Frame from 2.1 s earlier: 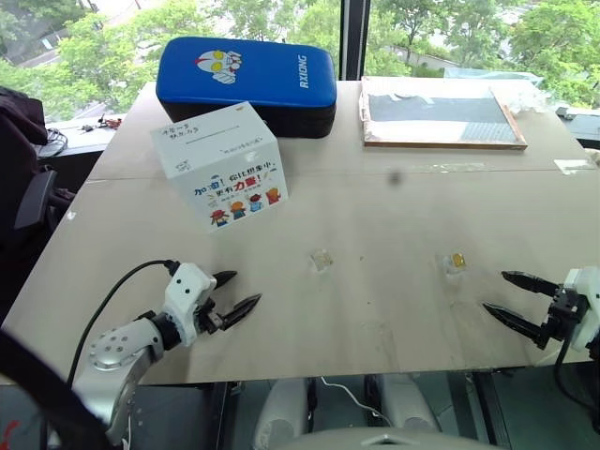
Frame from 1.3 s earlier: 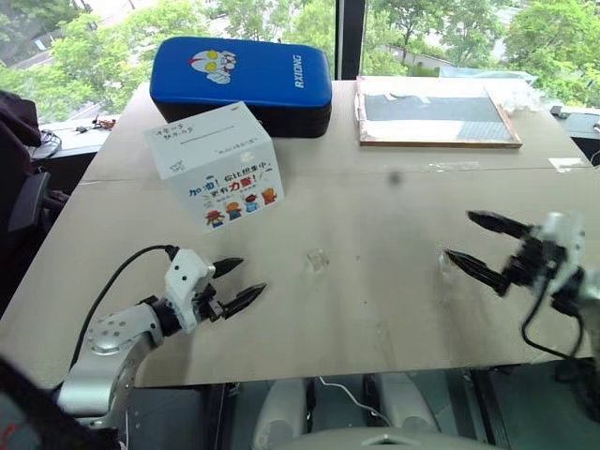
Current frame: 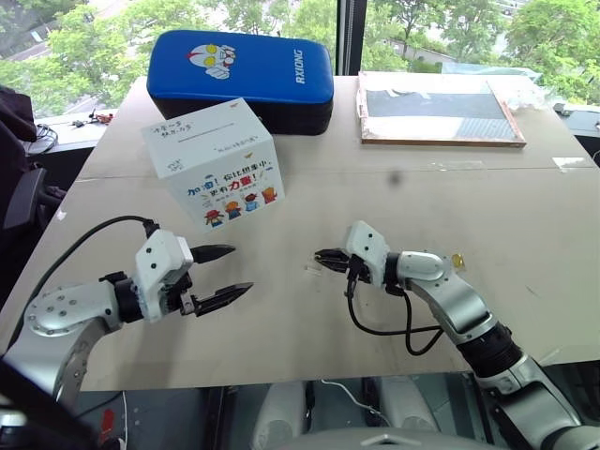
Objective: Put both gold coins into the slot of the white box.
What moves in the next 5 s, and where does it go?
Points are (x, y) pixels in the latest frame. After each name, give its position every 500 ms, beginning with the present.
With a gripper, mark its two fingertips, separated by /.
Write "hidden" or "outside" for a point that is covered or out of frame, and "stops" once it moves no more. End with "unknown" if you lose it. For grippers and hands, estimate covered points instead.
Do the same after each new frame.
gold coin: (321, 257) (311, 217) (300, 170) (294, 150) (292, 152) (296, 163) (293, 164) (255, 122) (187, 100) (195, 127) hidden
left gripper: (253, 283)/(236, 247) (268, 237)/(255, 214) (285, 180)/(278, 173) (290, 155)/(285, 154) (286, 154)/(282, 153) (291, 163)/(287, 162) (286, 166)/(283, 164) (250, 122)/(246, 120) (183, 100)/(179, 96) (194, 131)/(189, 126) (220, 151)/(212, 135)
right gripper: (315, 259)/(316, 253) (307, 217)/(310, 213) (297, 167)/(302, 165) (292, 146)/(297, 145) (289, 148)/(295, 147) (290, 161)/(301, 158) (280, 173)/(305, 167) (288, 184)/(306, 164) (306, 182)/(333, 142) (300, 182)/(328, 142) (330, 195)/(360, 159)

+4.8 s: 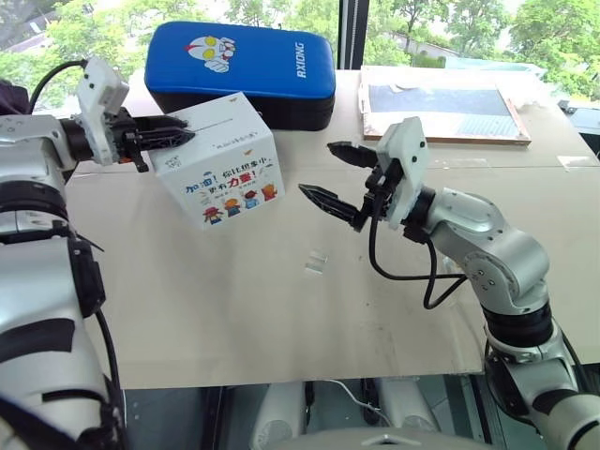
gold coin: hidden hidden hidden hidden hidden (419, 174) (394, 158) (373, 144) (366, 146) (252, 89) (235, 101)
left gripper: (196, 134)/(188, 123) (257, 177)/(248, 153) (317, 231)/(307, 194) (338, 259)/(326, 222) (330, 247)/(316, 214) (380, 158)/(359, 148) (374, 145)/(364, 139) (371, 137)/(369, 134) (362, 147)/(359, 145) (250, 90)/(247, 86) (235, 104)/(231, 100)
right gripper: (298, 185)/(326, 144) (378, 211)/(410, 181) (445, 239)/(481, 220) (449, 253)/(485, 242) (454, 254)/(458, 250) (419, 168)/(424, 165) (394, 148)/(398, 146) (372, 132)/(377, 130) (367, 132)/(371, 129) (362, 173)/(382, 153) (351, 175)/(372, 149)

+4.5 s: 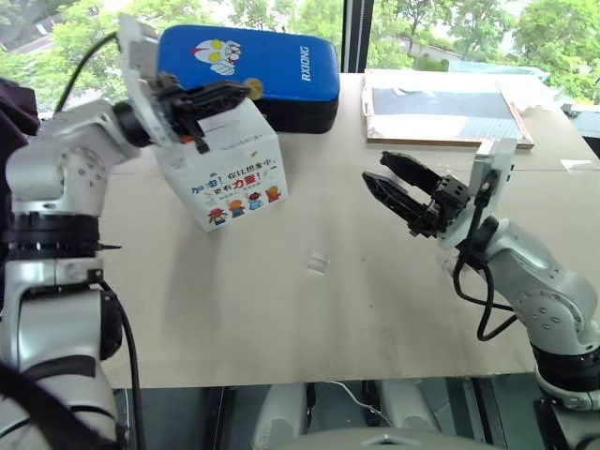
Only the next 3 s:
gold coin: (252, 89) (235, 101) (217, 114) (206, 123) (206, 125) hidden hidden
left gripper: (250, 90)/(247, 86) (235, 104)/(231, 100) (219, 118)/(216, 114) (210, 128)/(206, 124) (208, 130)/(205, 126) (210, 134)/(198, 116) (214, 138)/(187, 99)
right gripper: (362, 173)/(382, 153) (351, 175)/(372, 149) (340, 176)/(362, 146) (333, 177)/(356, 143) stops

